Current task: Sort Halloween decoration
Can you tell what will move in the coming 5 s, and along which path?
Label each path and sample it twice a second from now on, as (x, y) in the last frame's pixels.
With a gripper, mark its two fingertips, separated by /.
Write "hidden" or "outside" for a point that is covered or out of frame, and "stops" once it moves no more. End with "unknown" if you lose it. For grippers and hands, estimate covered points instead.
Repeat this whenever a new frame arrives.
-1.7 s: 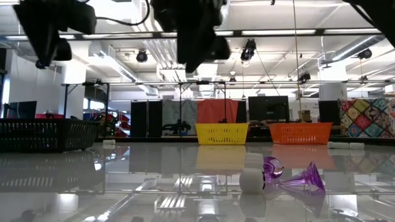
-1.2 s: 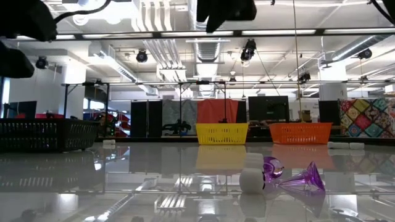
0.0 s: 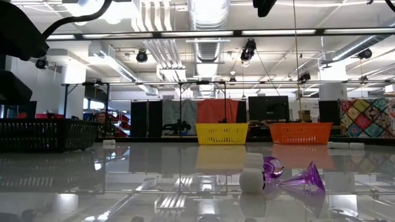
robot's left gripper: outside outside outside outside outside outside outside (70, 88)/(70, 88) (154, 88)/(154, 88) (180, 91)/(180, 91) (198, 105)/(198, 105)
robot's right gripper: (261, 9)/(264, 17) (264, 4)/(267, 12) (264, 2)/(267, 11) (262, 1)/(266, 10) (259, 3)/(263, 12) (257, 5)/(261, 13) (256, 7)/(260, 14) (249, 8)/(254, 13) (236, 20)/(243, 23) (232, 43)/(237, 43) (235, 52)/(238, 52)

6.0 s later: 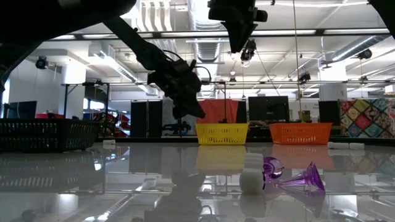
white toy bone: (338, 146) (338, 146) (338, 146) (338, 146) (338, 146) (338, 146) (338, 146) (338, 146) (337, 145) (315, 131) (290, 112)
robot's left gripper: (204, 115)/(204, 115) (191, 104)/(192, 100) (175, 55)/(174, 51) (167, 31)/(166, 27) (165, 34)/(164, 31) (162, 46)/(161, 42) (162, 47)/(161, 43) (164, 43)/(163, 39) (165, 43)/(164, 39) (164, 43)/(163, 39) (161, 44)/(160, 39)
robot's right gripper: (236, 53)/(239, 52) (237, 56)/(241, 55) (256, 75)/(261, 74) (303, 98)/(309, 95) (320, 106)/(326, 105) (342, 113)/(348, 112) (347, 135)/(351, 134) (343, 145)/(347, 144) (347, 154)/(348, 154) (321, 136)/(321, 136) (293, 115)/(293, 115)

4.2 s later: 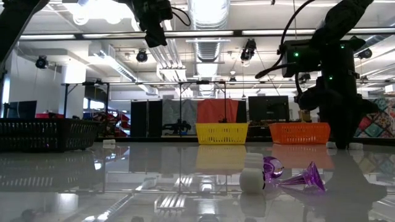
white toy bone: (337, 145) (300, 122) (288, 110) (294, 115) hidden hidden hidden hidden hidden hidden hidden
robot's left gripper: (165, 43)/(164, 39) (163, 43)/(162, 39) (161, 44)/(160, 39) (161, 43)/(160, 39) (157, 33)/(156, 28) (138, 26)/(137, 21) (115, 31)/(113, 26) (118, 32)/(115, 27) (118, 33)/(116, 28) (118, 33)/(116, 28) (118, 30)/(116, 25)
robot's right gripper: (345, 151)/(345, 151) (305, 126)/(305, 126) (289, 109)/(289, 109) (292, 109)/(296, 109) (291, 102)/(300, 103) (310, 87)/(319, 89) (363, 56)/(382, 61) outside outside outside outside

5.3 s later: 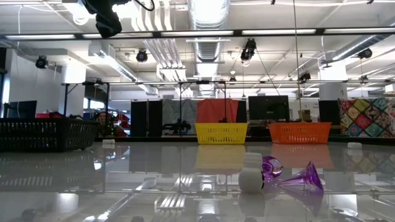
translucent purple ornament: hidden hidden hidden hidden (317, 83) (209, 74) (150, 64) (130, 65) (97, 66) (82, 84) hidden
robot's right gripper: outside outside outside outside (317, 78)/(317, 78) (198, 73)/(198, 73) (147, 61)/(147, 61) (133, 62)/(133, 63) (99, 61)/(100, 61) (82, 86)/(82, 86) (81, 95)/(82, 96)

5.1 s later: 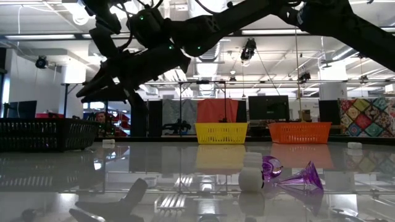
white toy bone: (252, 173) (252, 173) (252, 173) (252, 173) (252, 173) (252, 173) (256, 174) (268, 177) (273, 179) (241, 124) (239, 127)
translucent purple mini goblet: (270, 168) (270, 168) (270, 168) (270, 168) (270, 168) (270, 168) (272, 168) (276, 168) hidden (281, 166) (281, 166)
translucent purple cone-shaped piece: (304, 177) (304, 177) (304, 177) (304, 177) (304, 177) (304, 177) (306, 177) (311, 177) (317, 178) stops
robot's left gripper: (118, 33)/(116, 28) (115, 33)/(113, 28) (103, 34)/(101, 28) (102, 34)/(100, 28) (101, 32)/(99, 27) (101, 32)/(99, 26) (100, 31)/(98, 25) (99, 30)/(98, 25) (99, 29)/(97, 23) (96, 26)/(94, 20) (96, 26)/(94, 20)
robot's right gripper: (80, 95)/(82, 98) (98, 96)/(104, 104) (151, 99)/(159, 105) (193, 114)/(203, 117) (256, 119)/(263, 122) (221, 93)/(243, 105) (238, 152)/(260, 156) (263, 163)/(286, 166) (287, 177)/(288, 178) (254, 90)/(254, 90) (244, 103)/(244, 103)

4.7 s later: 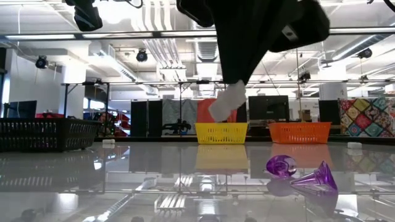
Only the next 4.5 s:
white toy bone: (228, 101) (259, 140) (280, 154) (280, 154) (280, 154) (279, 154) (280, 147) (289, 107) (295, 83) (301, 90)
robot's left gripper: (96, 26)/(94, 20) (96, 25)/(94, 19) (96, 25)/(94, 19) (95, 23)/(92, 17) (93, 22)/(91, 16) (93, 22)/(91, 16) (94, 22)/(91, 16) (94, 22)/(91, 16) (99, 29)/(97, 24) (108, 31)/(107, 26)
robot's right gripper: (238, 81)/(238, 81) (266, 106)/(266, 106) (274, 99)/(274, 99) (278, 106)/(291, 106) (276, 142)/(303, 140) (267, 162)/(286, 160) (279, 161)/(281, 161) (298, 106)/(298, 106) (291, 80)/(291, 80) (299, 99)/(299, 99)

